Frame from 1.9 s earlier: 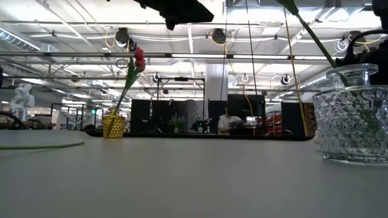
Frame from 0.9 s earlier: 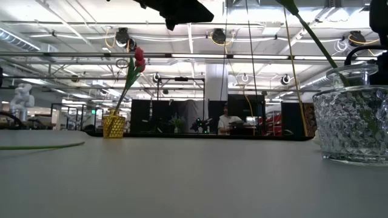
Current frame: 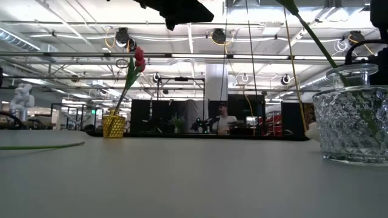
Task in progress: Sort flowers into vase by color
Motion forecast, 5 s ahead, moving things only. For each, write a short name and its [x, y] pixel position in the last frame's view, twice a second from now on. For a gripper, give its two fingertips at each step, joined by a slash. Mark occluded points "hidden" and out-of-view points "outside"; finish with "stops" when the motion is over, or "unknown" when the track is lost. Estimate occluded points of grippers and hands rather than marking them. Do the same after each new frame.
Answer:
white tulip with green stem: [341, 134] [330, 94] [318, 47] [318, 20] [329, 14] [334, 12] [327, 12] [325, 14] [323, 16] [321, 18] [321, 25]
robot's right gripper: [375, 146]/[375, 146] [331, 104]/[331, 104] [304, 49]/[304, 49] outside outside outside outside outside outside outside outside

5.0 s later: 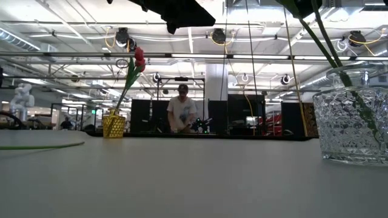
robot's left gripper: [213, 21]/[213, 20] [213, 22]/[213, 20] [205, 37]/[206, 36] [176, 37]/[177, 37] [135, 57]/[129, 55] [126, 56]/[110, 53] [102, 73]/[73, 67] [71, 87]/[28, 82] [66, 70]/[11, 63] [60, 98]/[3, 95] [57, 118]/[6, 119]

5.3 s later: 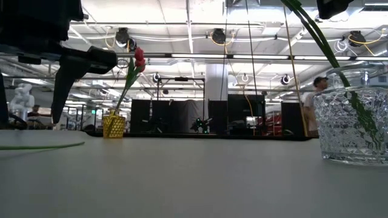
white tulip with green stem: [25, 148] [25, 148] [27, 148] [29, 148] [30, 148] [33, 148] [35, 148] [36, 148] [41, 148] [43, 150] [42, 151]
robot's left gripper: [54, 122]/[3, 124] [53, 121]/outside [44, 133]/outside [50, 143]/outside [40, 144]/outside [36, 143]/outside [39, 141]/outside [28, 142]/outside [28, 140]/outside [42, 140]/[7, 145] [44, 153]/[3, 160]

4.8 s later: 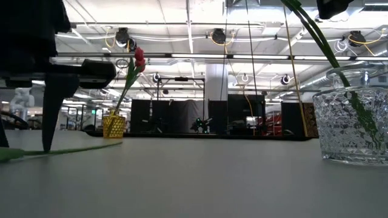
white tulip with green stem: [42, 153] [40, 148] [40, 148] [37, 145] [57, 140] [95, 101] [124, 36] [136, 22] [165, 15] [201, 18] [215, 18]
robot's left gripper: [44, 151]/[3, 159] [45, 153]/[3, 160] [48, 152]/[8, 160] [32, 156]/[30, 157] [39, 152]/[38, 152] [73, 112]/[73, 112] [114, 44]/[114, 44] [143, 4]/[143, 4] outside [201, 16]/[201, 16] [216, 16]/[216, 16]

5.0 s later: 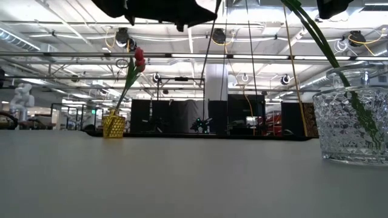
white tulip with green stem: [215, 18] [215, 20] [217, 18] [217, 17] [217, 16] [218, 16] [218, 16] [218, 16] [218, 16] [218, 18] [236, 15]
robot's left gripper: [216, 16]/[216, 16] [217, 13]/[217, 13] [218, 9]/[218, 9] [220, 3]/[220, 3] [220, 3]/[220, 3] [220, 3]/[220, 3] [220, 2]/[220, 2] [220, 3]/[220, 3] [220, 3]/[220, 3] [220, 5]/[220, 3] [218, 11]/[219, 7]
robot's right gripper: outside outside outside outside/[284, 8] outside outside outside outside outside outside outside

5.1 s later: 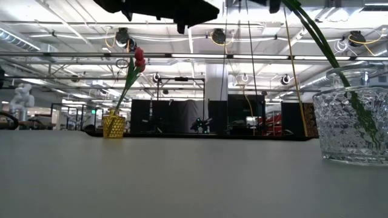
white tulip with green stem: [239, 15] [281, 17] [308, 25] [313, 30] [318, 24] [319, 18] [332, 13] [346, 8] [346, 8] [343, 9] [341, 15]
robot's left gripper: [216, 13]/[218, 8] [194, 22]/[196, 18] [176, 20]/[177, 16] [153, 32]/[154, 27] [137, 47]/[136, 43] [134, 57]/[133, 53] stops
robot's right gripper: outside outside [307, 17]/[307, 17] [307, 24]/[307, 24] [313, 7]/[313, 7] outside outside outside outside outside outside

